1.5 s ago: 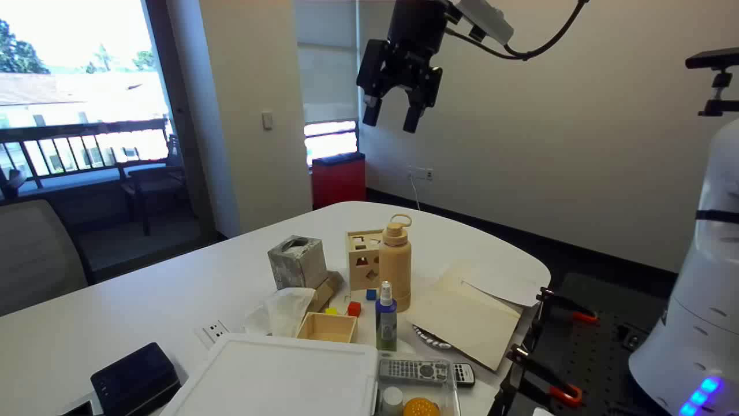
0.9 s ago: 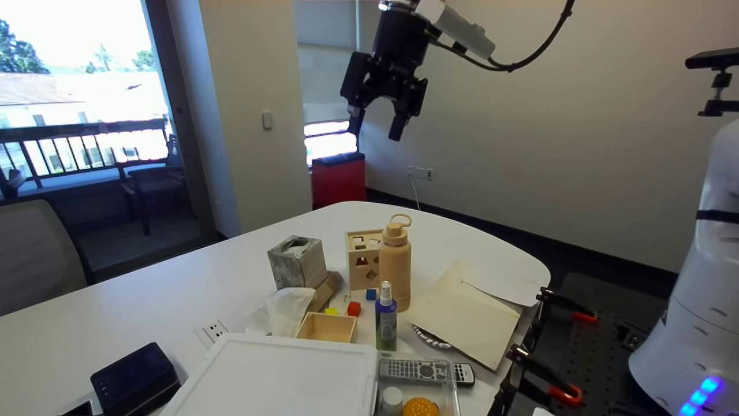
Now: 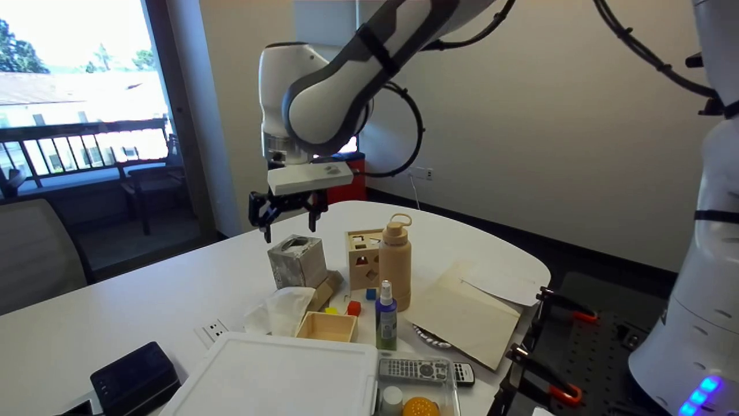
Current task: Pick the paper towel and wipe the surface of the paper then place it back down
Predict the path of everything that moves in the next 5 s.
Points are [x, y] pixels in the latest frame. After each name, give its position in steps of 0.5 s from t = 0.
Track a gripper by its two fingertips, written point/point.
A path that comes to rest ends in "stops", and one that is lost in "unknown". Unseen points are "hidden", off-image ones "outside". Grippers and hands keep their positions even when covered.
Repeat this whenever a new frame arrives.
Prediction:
white paper towel: [281, 313] [281, 313] [281, 313] [281, 313] [282, 314] [279, 313] [252, 289] [276, 245] [308, 199] [368, 184] [434, 193]
gripper: [309, 230]/[269, 240] [290, 277]/[252, 286] [290, 290]/[255, 298] [295, 304]/[268, 314] [287, 316]/[279, 319] [278, 316]/[278, 316] [255, 285]/[254, 285] [255, 236]/[254, 236] [301, 196]/[300, 196] [361, 181]/[361, 181] [428, 191]/[427, 191]

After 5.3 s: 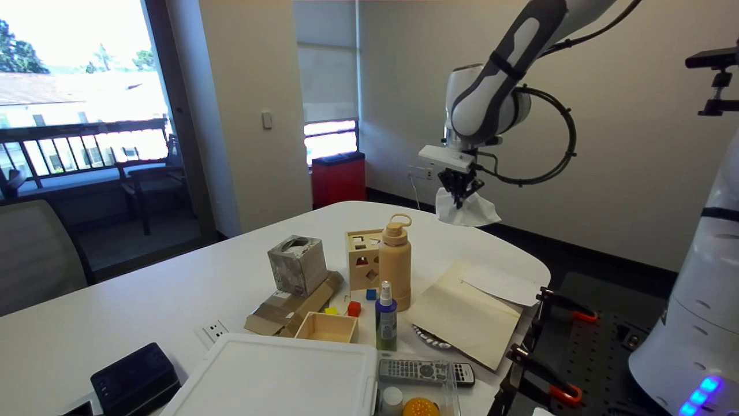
white paper towel: [465, 208] [457, 227] [443, 242] [447, 259] [457, 266] [462, 268] [462, 272] [461, 276] [466, 277] [471, 278] [475, 282]
gripper: [457, 207]/[457, 207] [451, 227]/[451, 227] [431, 243]/[431, 243] [447, 258]/[447, 258] [456, 269]/[455, 269] [460, 267]/[460, 266] [467, 267]/[467, 267] [459, 277]/[458, 277] [451, 281]/[451, 281] [470, 278]/[470, 278] [485, 271]/[485, 271]

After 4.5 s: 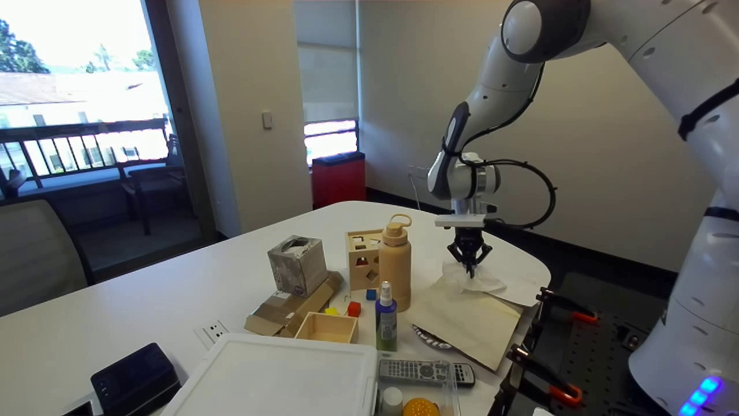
white paper towel: [471, 278] [475, 282] [480, 286] [485, 289] [495, 291] [508, 285] [521, 281] [523, 283] [505, 294] [496, 291] [502, 284]
gripper: [471, 277]/[471, 277] [486, 271]/[486, 271] [493, 280]/[493, 280] [480, 287]/[480, 287] [490, 288]/[490, 288] [502, 282]/[502, 282] [521, 274]/[521, 274] [523, 283]/[523, 283] [500, 294]/[500, 294] [495, 287]/[495, 287] [504, 278]/[503, 278]

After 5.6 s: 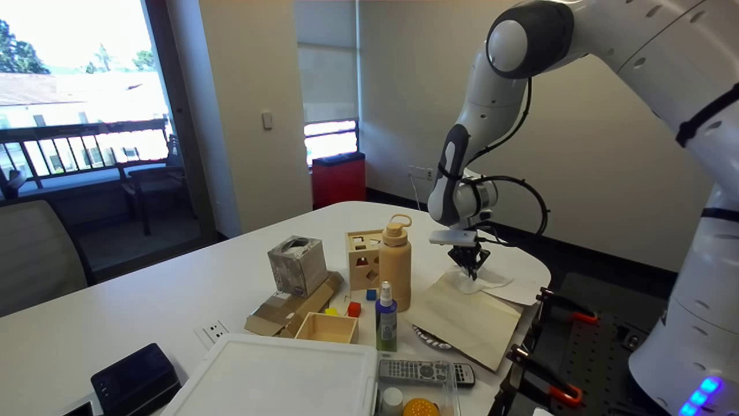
white paper towel: [478, 280] [459, 273] [458, 268] [462, 232] [408, 191] [314, 188] [263, 239] [266, 275] [271, 306] [266, 320] [257, 320]
gripper: [474, 278]/[474, 278] [456, 271]/[455, 271] [457, 265]/[457, 265] [462, 231]/[462, 231] [417, 185]/[416, 185] [322, 177]/[322, 177] [269, 235]/[268, 235] [273, 271]/[272, 271] [277, 303]/[277, 303] [270, 322]/[269, 322] [271, 313]/[251, 317]

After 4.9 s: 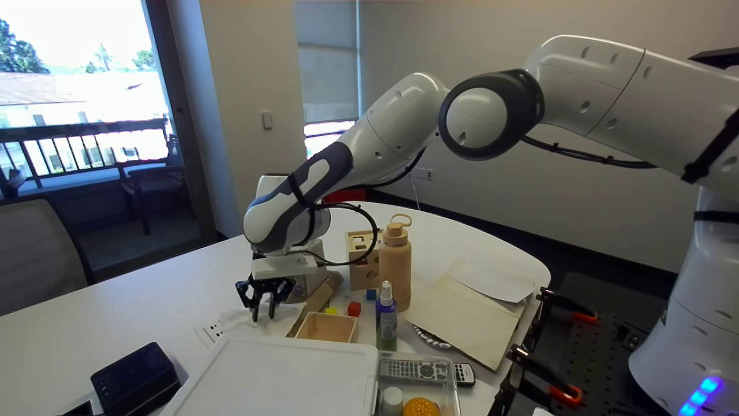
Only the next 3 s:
gripper: [270, 316]/[256, 319] [276, 308]/[242, 313] [279, 317]/[243, 323] [278, 333]/[242, 336] [280, 335]/[243, 335] [268, 321]/[230, 323] [257, 276]/[215, 282]

